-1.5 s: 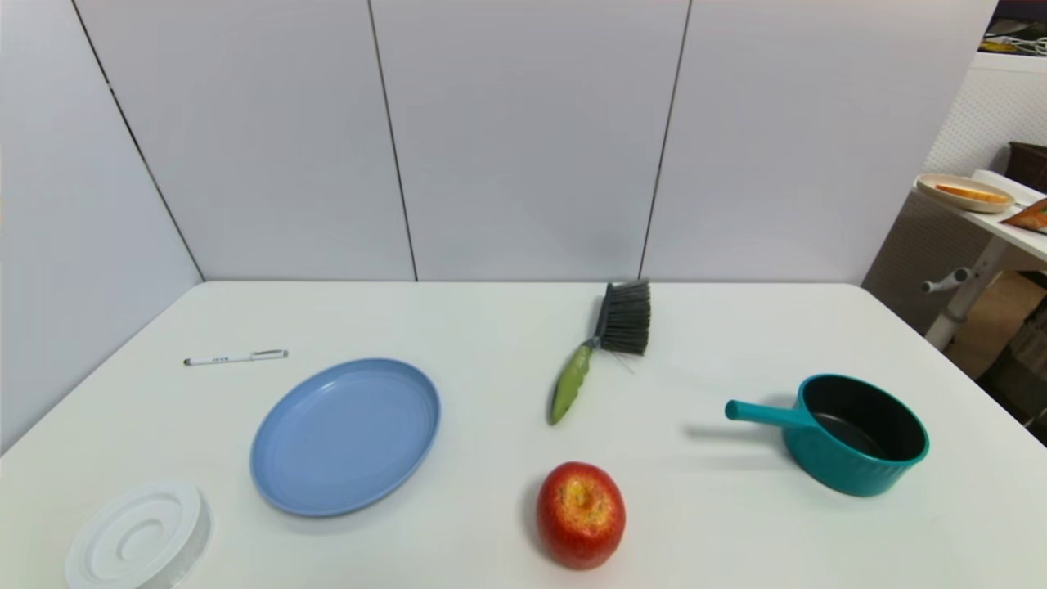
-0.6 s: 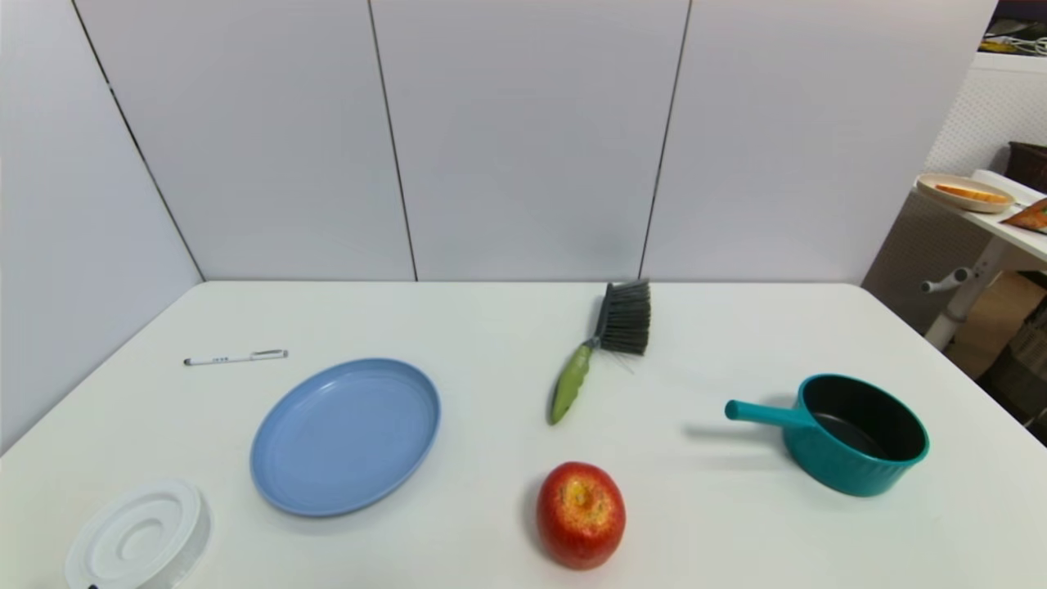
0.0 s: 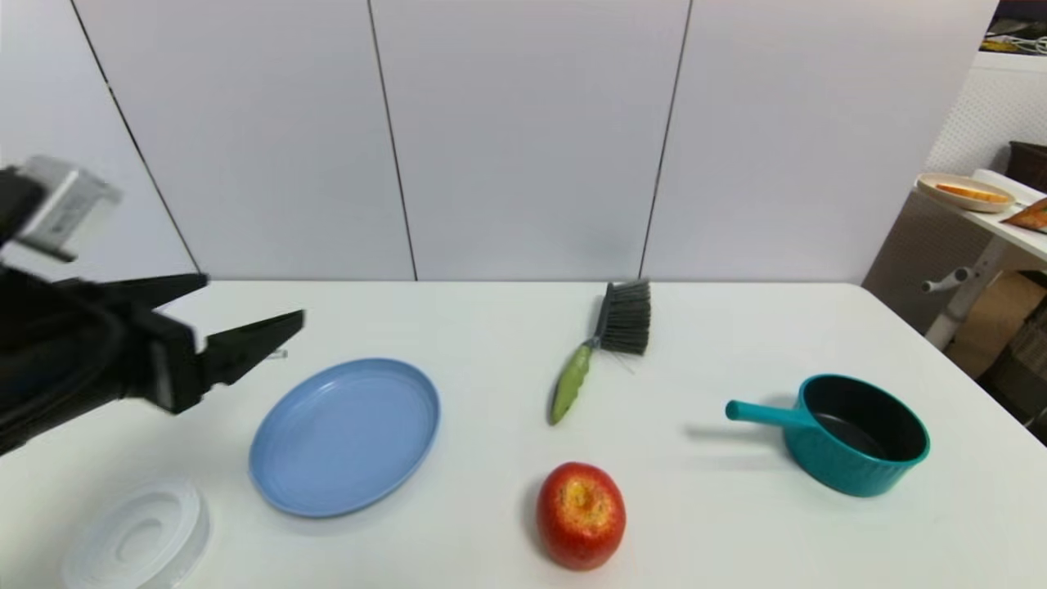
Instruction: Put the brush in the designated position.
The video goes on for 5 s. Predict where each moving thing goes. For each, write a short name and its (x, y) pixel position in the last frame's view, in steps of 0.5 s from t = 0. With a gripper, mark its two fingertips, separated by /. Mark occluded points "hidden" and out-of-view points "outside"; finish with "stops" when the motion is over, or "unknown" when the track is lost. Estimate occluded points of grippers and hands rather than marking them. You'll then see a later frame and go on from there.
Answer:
green-handled brush with black bristles: (604, 342) (604, 342) (604, 342) (604, 342) (604, 342) (600, 339) (597, 332) (588, 293) (539, 194) (471, 173) (411, 227)
robot's left gripper: (212, 280)/(307, 316) (471, 259)/(545, 300) (536, 286)/(605, 314) (556, 311)/(616, 339) (561, 322)/(619, 352) (575, 336)/(599, 349) (578, 340)/(589, 346) (578, 297)/(588, 301) (525, 194)/(535, 200) (447, 174)/(453, 183) (385, 230)/(387, 240)

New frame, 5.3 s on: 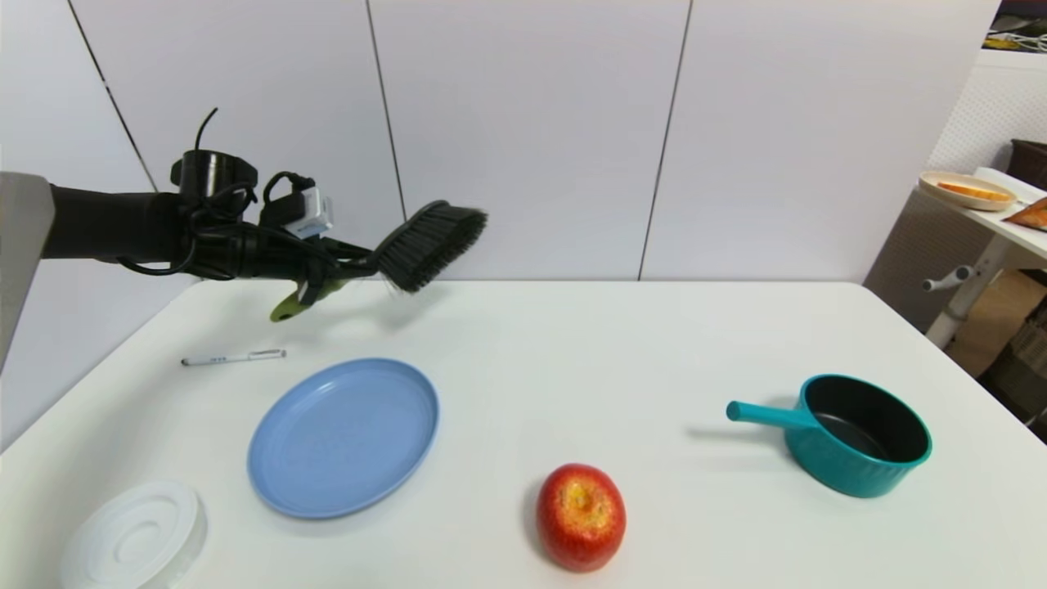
green-handled brush with black bristles: (391, 259) (385, 277) (388, 290) (387, 301) (386, 312) (387, 319) stops
robot's left gripper: (371, 259)/(373, 269) (371, 279)/(373, 288) (374, 291)/(375, 300) (374, 301)/(375, 310) (375, 312)/(376, 320) (376, 312)/(378, 333) (365, 294)/(370, 333) (308, 292)/(318, 346) (192, 314)/(240, 384) outside/(84, 460) outside/(21, 585)

